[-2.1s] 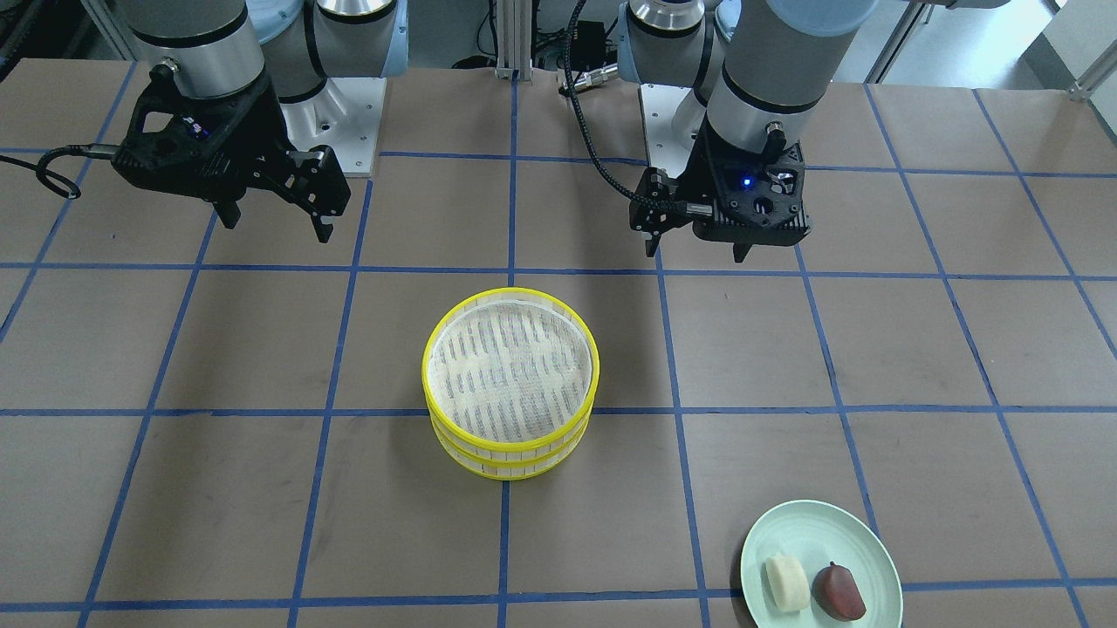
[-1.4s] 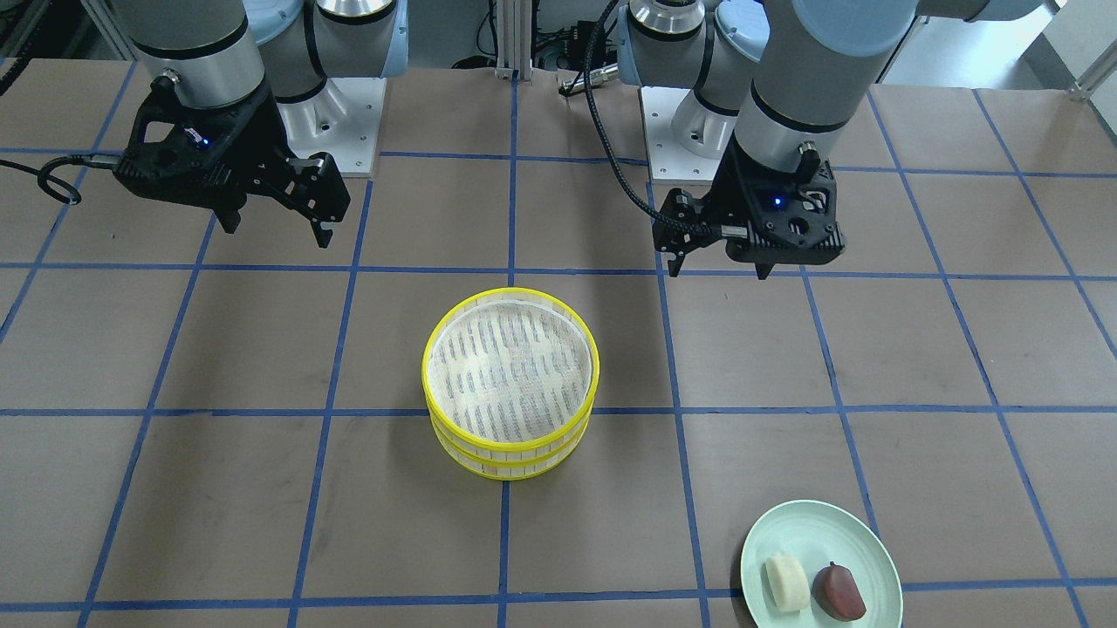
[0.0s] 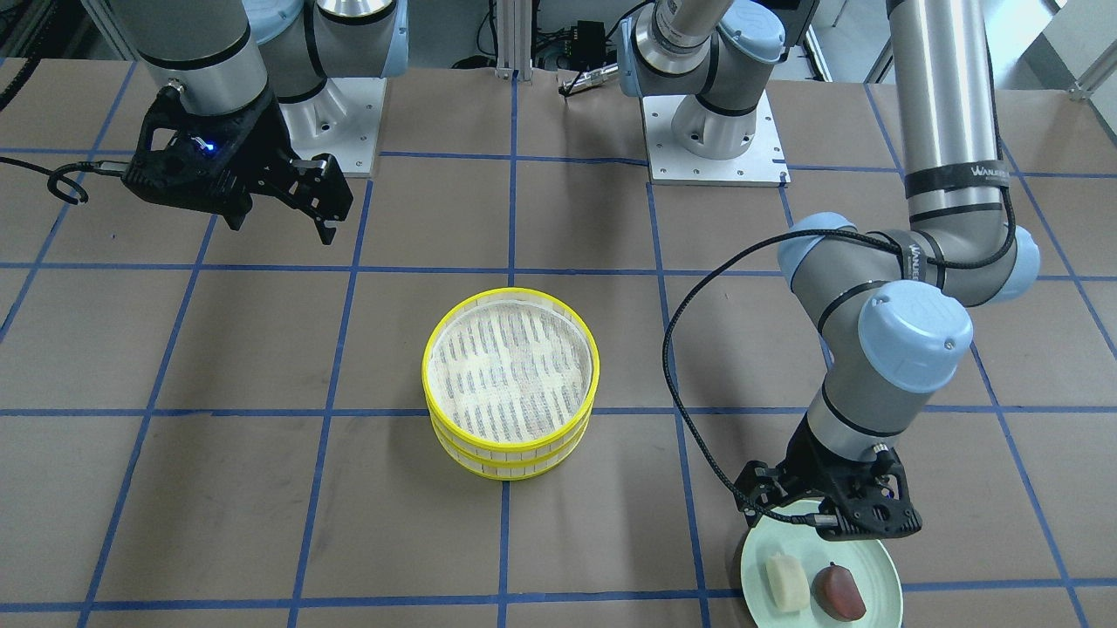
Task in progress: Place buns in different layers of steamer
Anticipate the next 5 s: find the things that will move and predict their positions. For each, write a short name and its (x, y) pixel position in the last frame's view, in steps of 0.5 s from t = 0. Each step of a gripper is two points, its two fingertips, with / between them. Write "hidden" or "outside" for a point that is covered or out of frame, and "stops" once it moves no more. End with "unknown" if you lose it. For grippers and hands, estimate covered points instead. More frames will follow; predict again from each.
yellow-rimmed steamer tier: (510, 373) (510, 373) (510, 373) (510, 373) (510, 373) (510, 373) (510, 373) (511, 372) (514, 368) (471, 339) (410, 307)
white bun: (787, 583) (787, 583) (787, 583) (787, 583) (787, 583) (787, 583) (787, 583) (782, 563) (768, 505) (731, 462) (700, 441)
robot's left gripper: (819, 516)/(750, 519) (823, 552)/(759, 555) (818, 569)/(759, 572) (813, 571)/(757, 574) (804, 573)/(762, 575) (804, 574)/(768, 576) (781, 573)/(775, 573) (791, 550)/(784, 551) (788, 490)/(782, 491) (721, 448)/(715, 448) (670, 414)/(665, 414)
robot's right gripper: (327, 240)/(244, 226) (328, 238)/(245, 224) (332, 231)/(249, 218) (395, 272)/(320, 255) (480, 332)/(410, 323) (468, 355)/(403, 352) (467, 371)/(409, 369) (453, 362)/(414, 360) (435, 361)/(427, 360) (395, 337)/(389, 337) (282, 291)/(275, 290)

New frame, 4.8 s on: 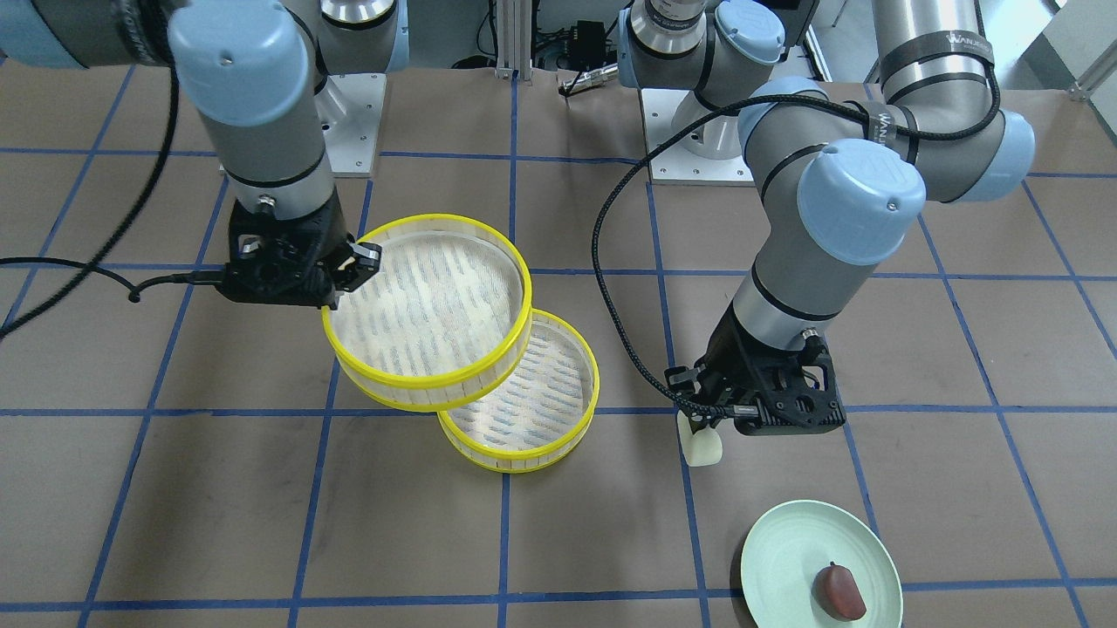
yellow-rimmed steamer tier: (428, 312) (382, 298) (336, 284) (304, 274) (312, 279) (336, 295) (384, 317) (452, 344) (512, 368) stops
robot's left gripper: (699, 427)/(693, 427) (600, 388)/(595, 389) (530, 358)/(524, 359) (524, 371)/(517, 371) (553, 367)/(493, 370) (569, 370)/(503, 373) (655, 410)/(584, 414) (777, 458)/(705, 459) (844, 509)/(776, 514) (863, 544)/(800, 551) (862, 568)/(803, 576)
robot's right gripper: (331, 302)/(325, 302) (217, 276)/(210, 276) (203, 266)/(196, 266) (205, 265)/(198, 265) (206, 265)/(199, 265) (229, 276)/(222, 275) (267, 298)/(260, 298) (356, 337)/(350, 337) (424, 356)/(418, 356) (432, 356)/(427, 355) (437, 357)/(431, 356)

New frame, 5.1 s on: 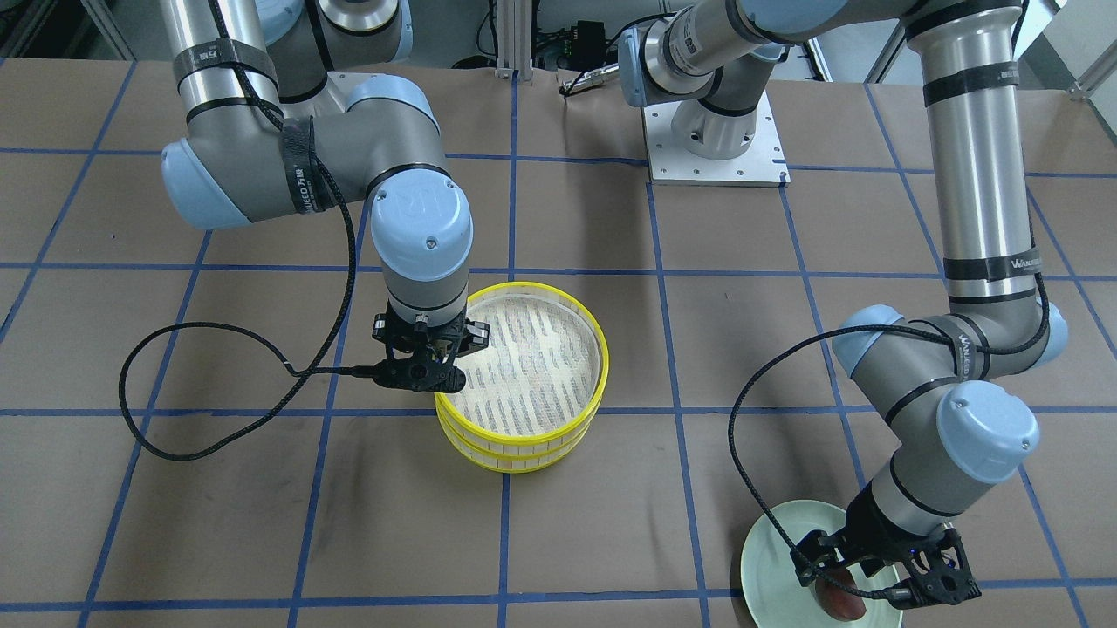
brown bun: (840, 591) (836, 591) (832, 590) (803, 567) (736, 521) (635, 468) (553, 413) (511, 372) (515, 360) (520, 347) (520, 345)
robot's left gripper: (861, 570)/(802, 578) (849, 581)/(799, 588) (824, 585)/(808, 587) (806, 557)/(794, 557) (731, 508)/(721, 509) (639, 458)/(629, 459) (528, 395)/(518, 395) (506, 359)/(498, 359) (531, 338)/(492, 337) (557, 324)/(490, 324) (614, 339)/(540, 333)
robot's right gripper: (437, 357)/(431, 356) (436, 354)/(431, 353) (436, 352)/(430, 352) (434, 352)/(428, 352) (460, 351)/(401, 346) (410, 345)/(334, 337) (314, 296)/(232, 284) (302, 232)/(217, 219) (305, 233)/(217, 221) (313, 238)/(224, 227) (313, 238)/(225, 227)

